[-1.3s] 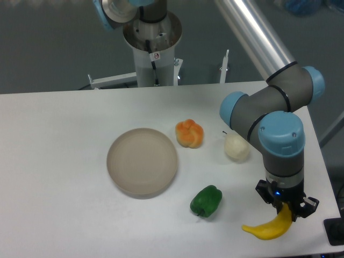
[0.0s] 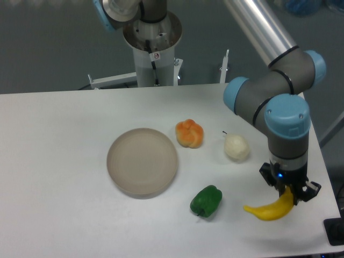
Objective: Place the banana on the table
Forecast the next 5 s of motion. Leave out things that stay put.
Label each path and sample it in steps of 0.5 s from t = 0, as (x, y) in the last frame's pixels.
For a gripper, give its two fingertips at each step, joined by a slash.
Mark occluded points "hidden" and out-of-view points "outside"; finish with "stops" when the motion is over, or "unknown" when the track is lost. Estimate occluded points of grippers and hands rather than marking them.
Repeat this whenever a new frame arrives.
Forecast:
yellow banana: (276, 206) (279, 184) (280, 174) (278, 178) (276, 184) (273, 189) stops
gripper: (296, 203)/(283, 197) (296, 179)/(285, 172) (300, 169)/(289, 162) (295, 178)/(285, 171) (291, 181)/(280, 175) (287, 186)/(276, 181) (286, 186)/(275, 181) (284, 185)/(273, 180) (284, 185)/(273, 180) (287, 186)/(272, 180) (298, 189)/(272, 178)

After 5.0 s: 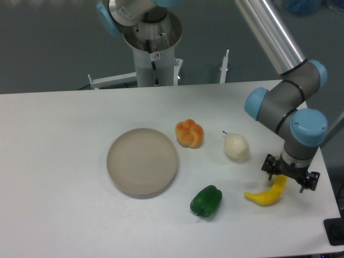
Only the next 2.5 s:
gripper: (298, 189)/(272, 178) (313, 186)/(281, 175) (306, 189)/(272, 177) (297, 198)/(264, 184) (296, 189)/(264, 176) (299, 172)/(268, 158)

